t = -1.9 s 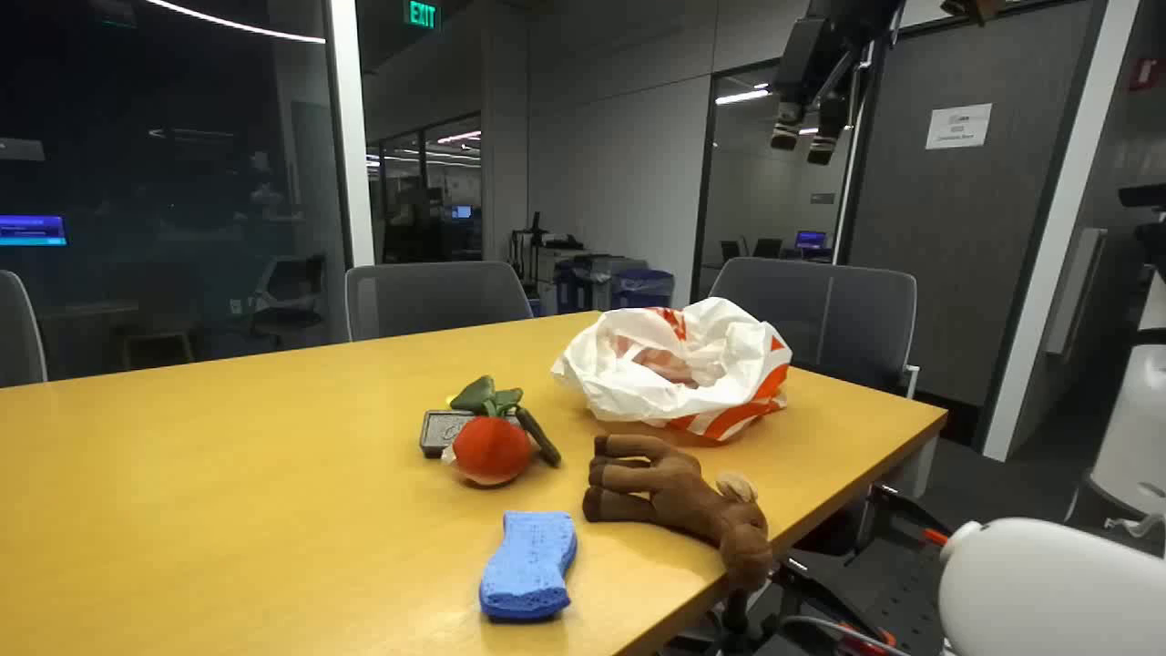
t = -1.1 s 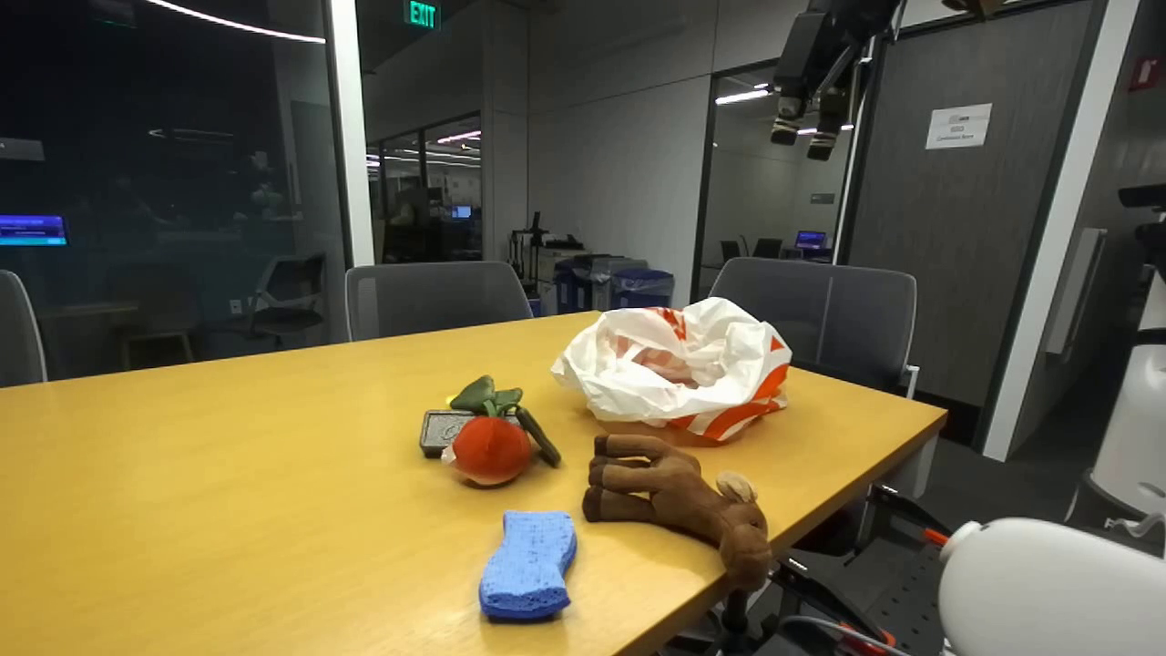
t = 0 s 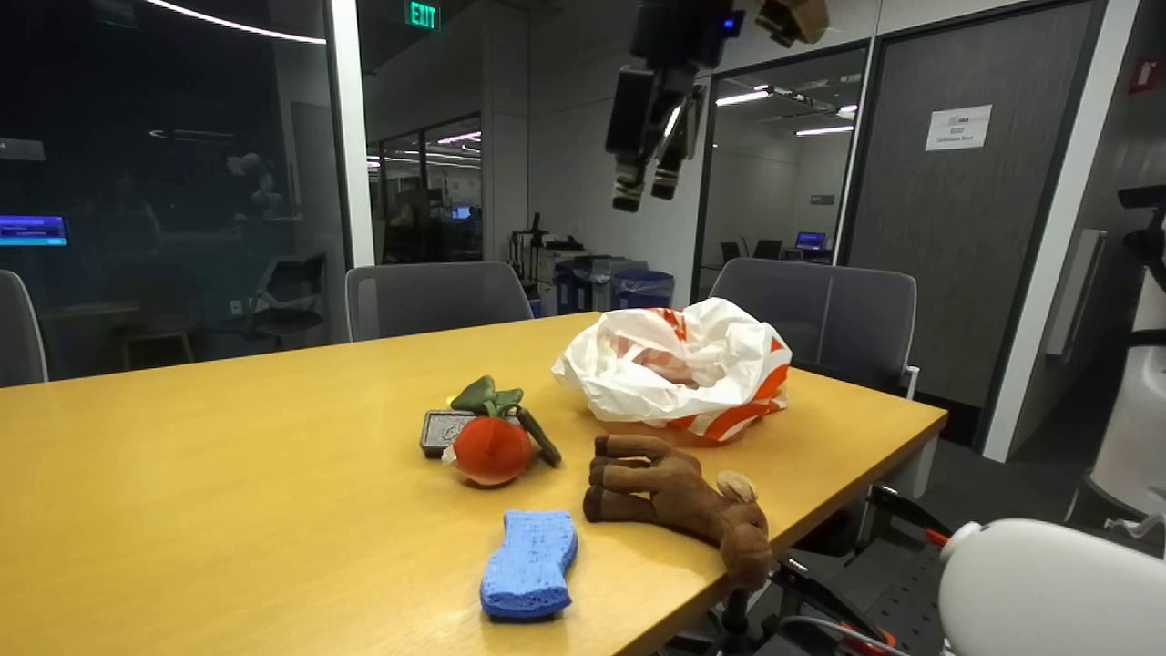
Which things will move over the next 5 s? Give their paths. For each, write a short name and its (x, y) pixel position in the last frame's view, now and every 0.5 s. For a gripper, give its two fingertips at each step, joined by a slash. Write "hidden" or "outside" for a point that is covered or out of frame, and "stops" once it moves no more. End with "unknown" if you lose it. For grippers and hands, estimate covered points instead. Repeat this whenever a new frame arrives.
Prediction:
red plush fruit with green leaves: (497, 437) (497, 437) (497, 437) (497, 437) (497, 441) (491, 439) (490, 434) (508, 317) (607, 213) (652, 250) (663, 292)
gripper: (658, 197)/(625, 210) (550, 234)/(518, 256) (505, 327)/(469, 353) (516, 382)/(475, 408) (504, 404)/(463, 422) (481, 405)/(467, 411) (473, 398)/(469, 399) (500, 271)/(496, 272) (591, 170)/(588, 172) (654, 206)/(651, 210) (636, 259)/(633, 263)

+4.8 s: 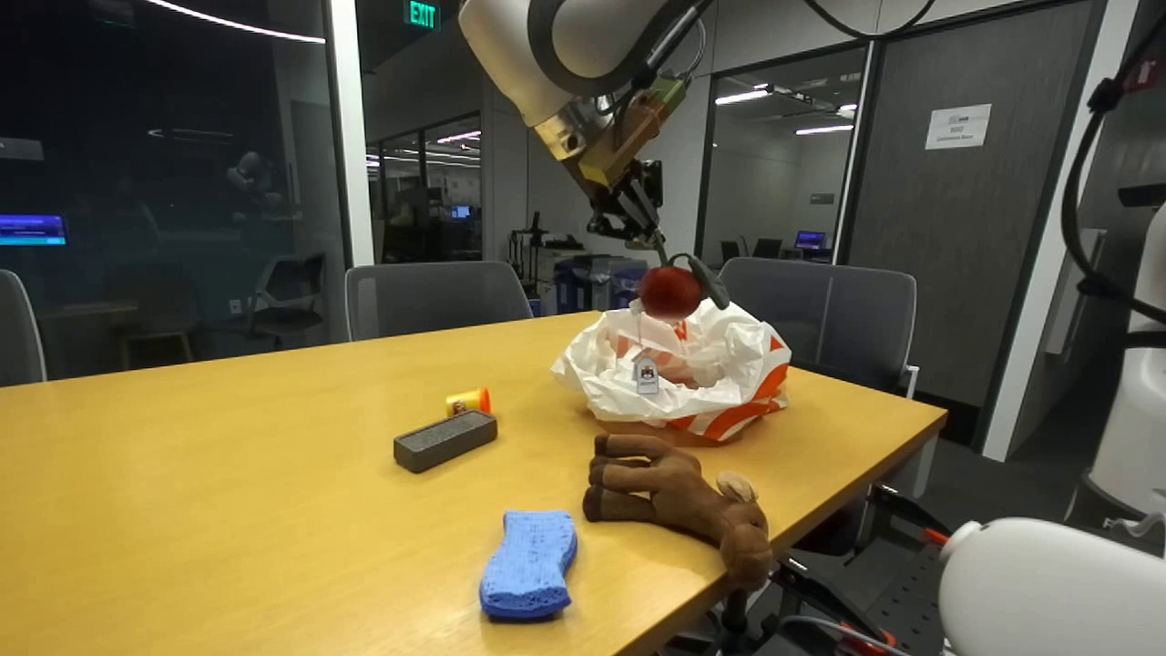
red plush fruit with green leaves: (669, 282) (654, 307) (643, 330) (651, 344) (639, 368) stops
gripper: (658, 240)/(655, 244) (624, 280)/(621, 283) (653, 287)/(649, 290) (654, 306)/(650, 308) (633, 348)/(627, 350) (599, 289)/(563, 305) (531, 221)/(460, 246) (534, 226)/(466, 254) (501, 290)/(437, 312) (496, 327)/(436, 337) (483, 375)/(422, 383)

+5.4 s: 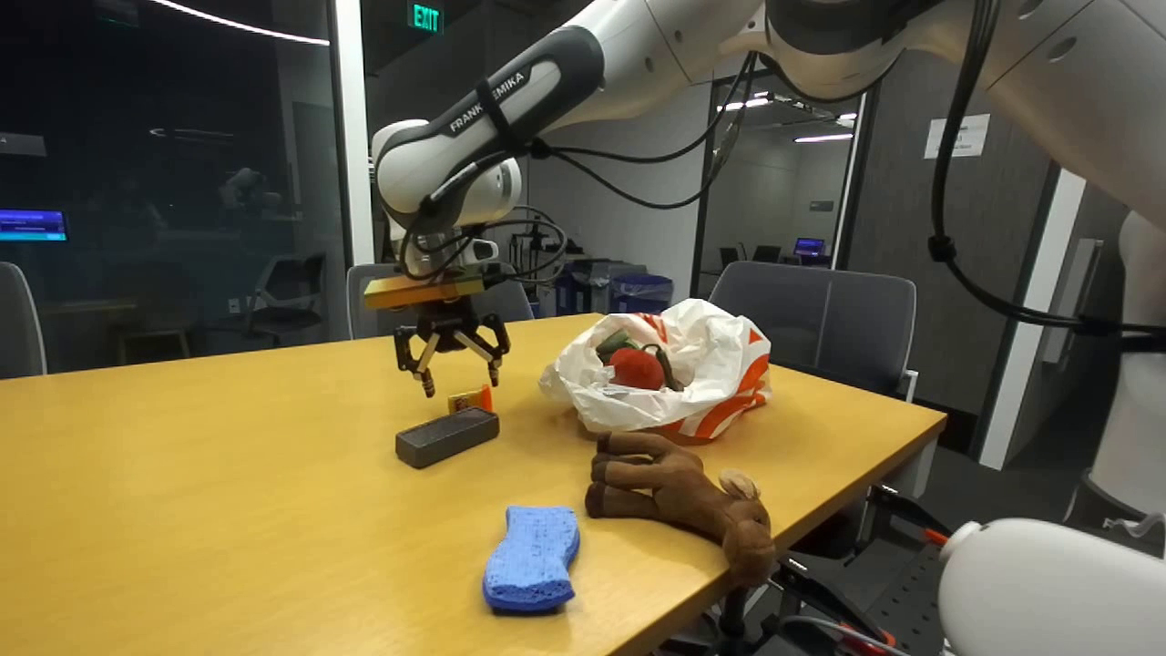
red plush fruit with green leaves: (636, 363) (636, 363) (636, 363) (636, 363) (640, 365) (656, 369) (665, 370) stops
small yellow tub with orange lid: (468, 403) (468, 403) (475, 391) (502, 352) (584, 337) (664, 358) hidden hidden hidden hidden hidden
gripper: (496, 383)/(436, 394) (506, 394)/(451, 405) (497, 401)/(463, 407) (509, 347)/(477, 351) (601, 336)/(575, 339) (687, 362)/(665, 363) (704, 361)/(669, 360) (661, 333)/(617, 329) (583, 318)/(531, 311) (487, 345)/(433, 327) (458, 394)/(395, 378)

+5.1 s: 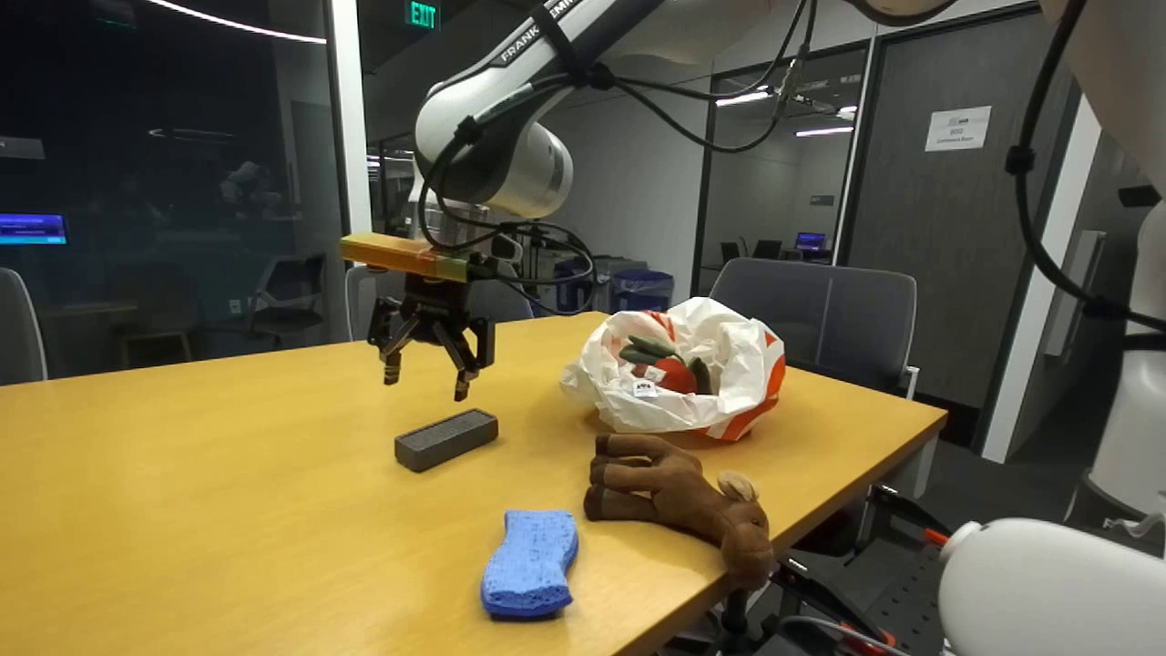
dark gray whiteboard eraser: (446, 439) (446, 439) (443, 438) (438, 431) (466, 376) (535, 371) (636, 363) (727, 279) (725, 284) (660, 312) (638, 324)
gripper: (459, 398)/(395, 383) (482, 418)/(420, 407) (482, 435)/(431, 426) (472, 426)/(436, 419) (496, 362)/(463, 353) (566, 371)/(538, 357) (660, 364)/(638, 347) (756, 273)/(734, 256) (758, 273)/(734, 258) (685, 304)/(664, 291) (640, 336)/(610, 312)

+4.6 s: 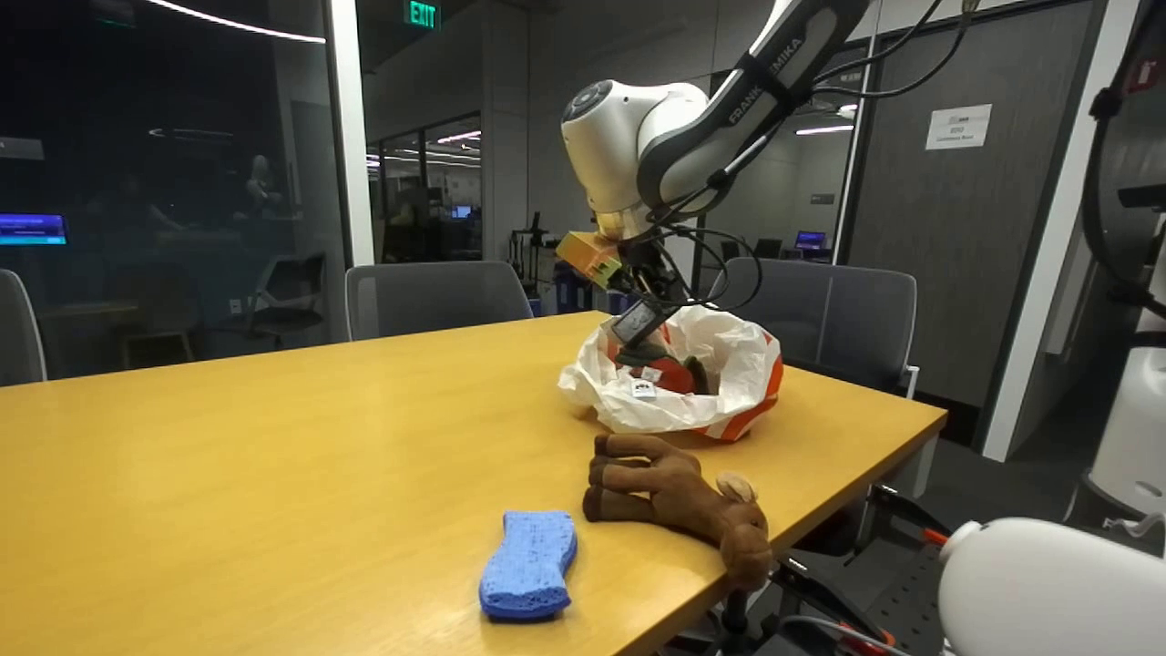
brown plush horse: (680, 501) (680, 501) (680, 501) (680, 501) (680, 501) (680, 501) (680, 501) (680, 501) (678, 502) (676, 504) (673, 473)
gripper: (668, 312)/(649, 299) (635, 338)/(603, 313) (624, 334)/(576, 310) (619, 336)/(558, 320) (653, 354)/(588, 345) (728, 394)/(654, 393) (720, 418)/(645, 412) (711, 434)/(635, 430) (707, 470)/(633, 468) (692, 486)/(651, 484) (680, 460)/(669, 459)

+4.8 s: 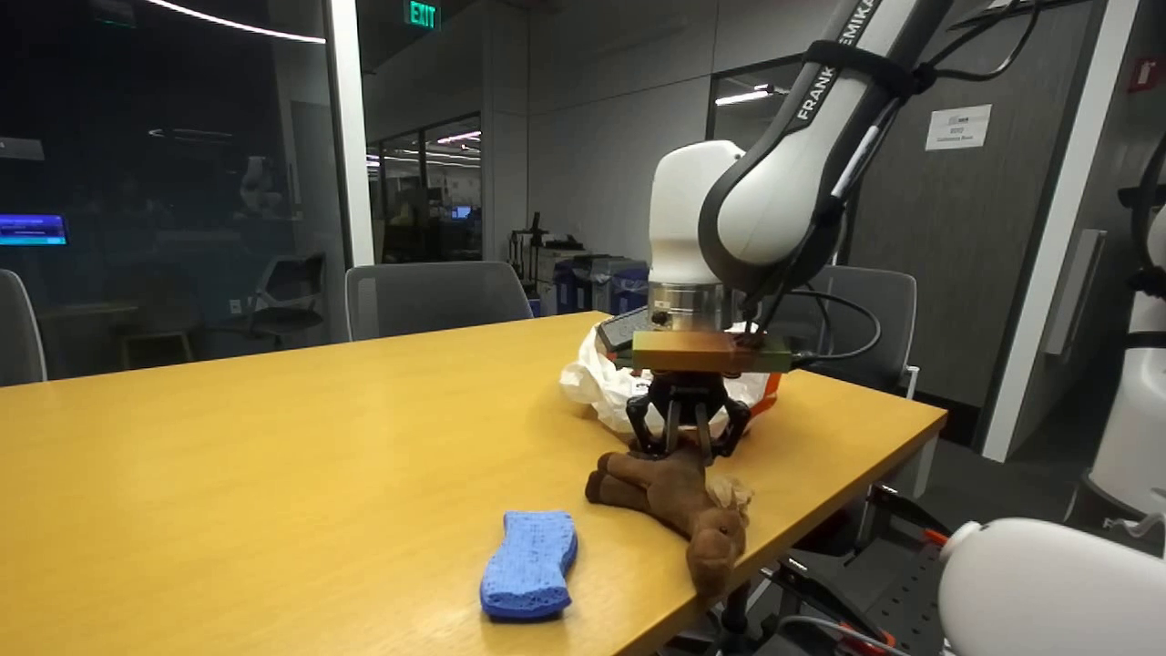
brown plush horse: (674, 505) (671, 426) (667, 348) (668, 294) (674, 310) (676, 345) stops
gripper: (691, 483)/(675, 482) (652, 407)/(642, 404) (650, 324)/(641, 320) (703, 259)/(696, 256) (694, 289)/(687, 285) (712, 321)/(697, 312) (718, 342)/(675, 317) (728, 338)/(677, 310) (673, 326)/(616, 293) (663, 331)/(606, 296) (658, 366)/(596, 333)

